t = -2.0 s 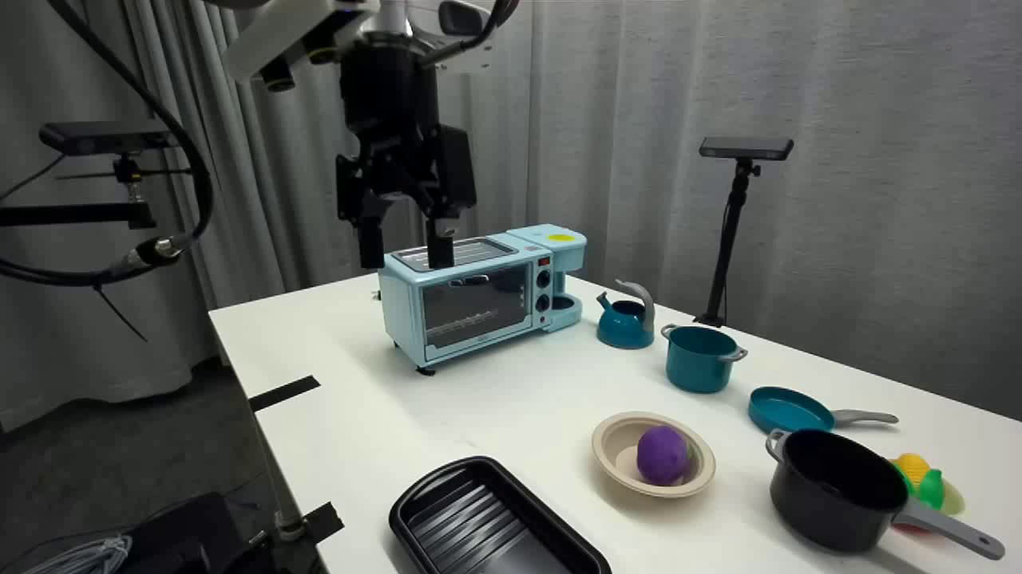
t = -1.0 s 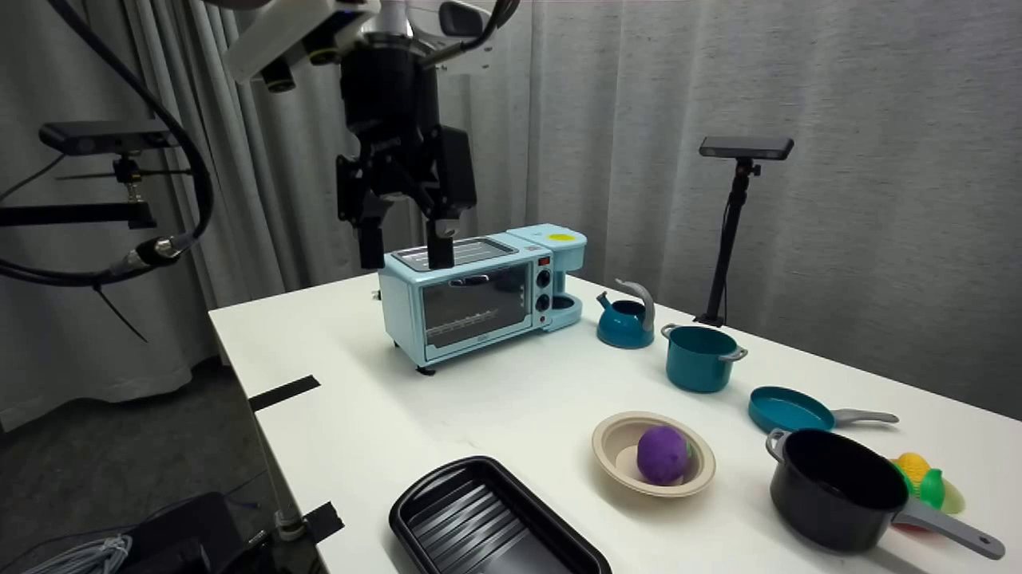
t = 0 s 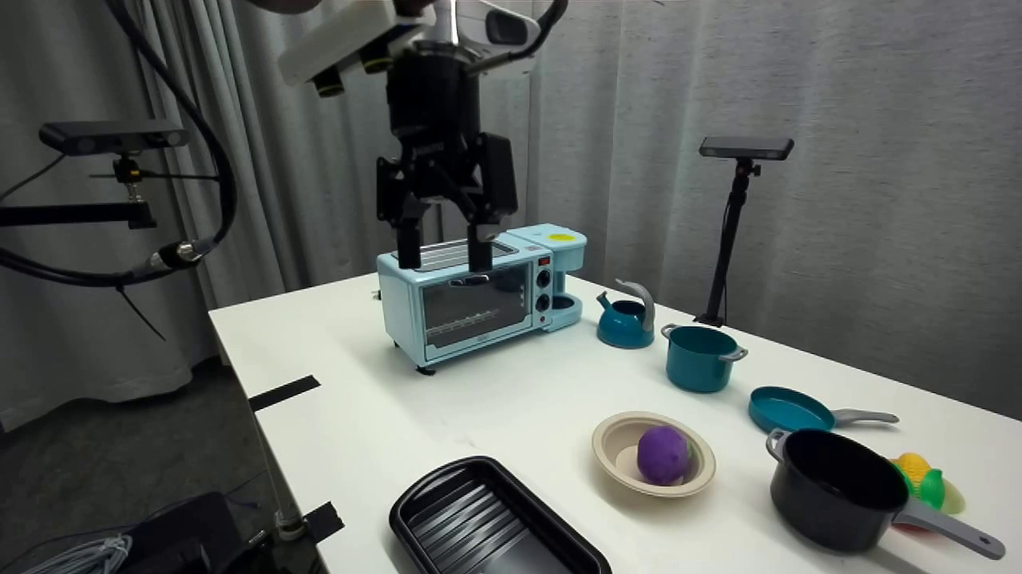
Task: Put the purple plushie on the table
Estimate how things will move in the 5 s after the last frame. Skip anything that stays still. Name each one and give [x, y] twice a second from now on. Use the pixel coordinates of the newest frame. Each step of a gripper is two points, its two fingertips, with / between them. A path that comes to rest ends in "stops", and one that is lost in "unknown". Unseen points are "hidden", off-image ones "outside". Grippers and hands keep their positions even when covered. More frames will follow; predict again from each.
purple plush eggplant: [663, 454] [663, 454] [663, 454] [663, 454] [665, 455] [679, 462] [683, 463] [693, 444] [694, 443] [689, 457] [685, 458]
beige bowl: [653, 456] [653, 456] [653, 456] [653, 456] [655, 456] [664, 457] [669, 457] [676, 446] [679, 452] [683, 458] [683, 459]
gripper: [480, 270]/[415, 269] [575, 297]/[507, 285] [623, 336]/[564, 316] [660, 390]/[604, 365] [672, 438]/[620, 408] [716, 506]/[658, 468] [707, 511]/[664, 484] [702, 488]/[685, 478] [723, 483]/[676, 459] [726, 464]/[665, 436] [714, 464]/[656, 436]

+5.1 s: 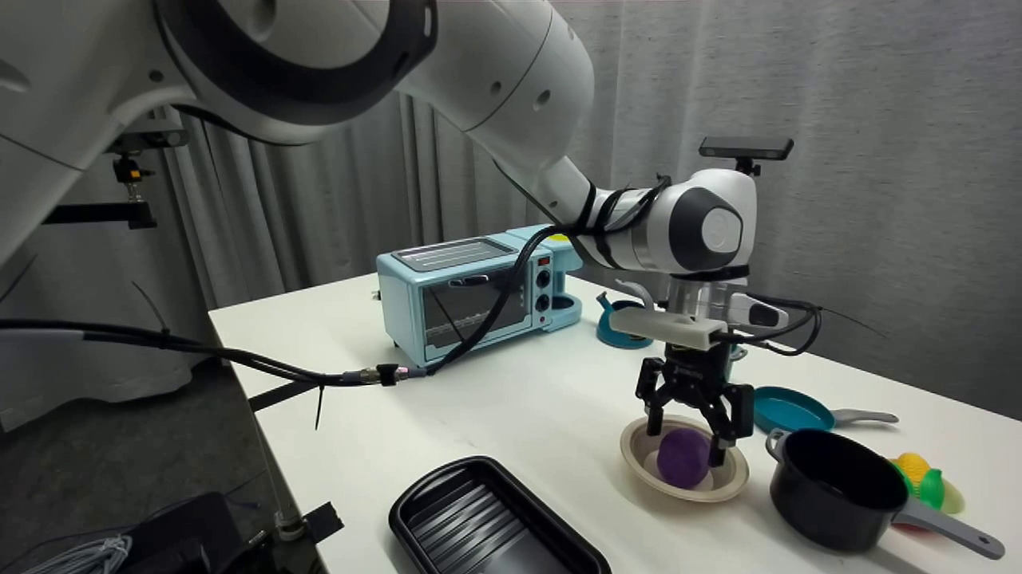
purple plush eggplant: [685, 458] [694, 462] [711, 438] [727, 332] [664, 261] [612, 270] [588, 318] [565, 367] [558, 391] stops
beige bowl: [683, 459] [701, 469] stops
gripper: [714, 466]/[657, 439] [715, 482]/[669, 458] [712, 448]/[695, 440] [737, 343]/[725, 338] [669, 255]/[657, 251] [580, 270]/[571, 265] [554, 344]/[546, 338] [555, 385]/[548, 379] [563, 398]/[546, 381] [596, 394]/[560, 360] [629, 363]/[587, 328]

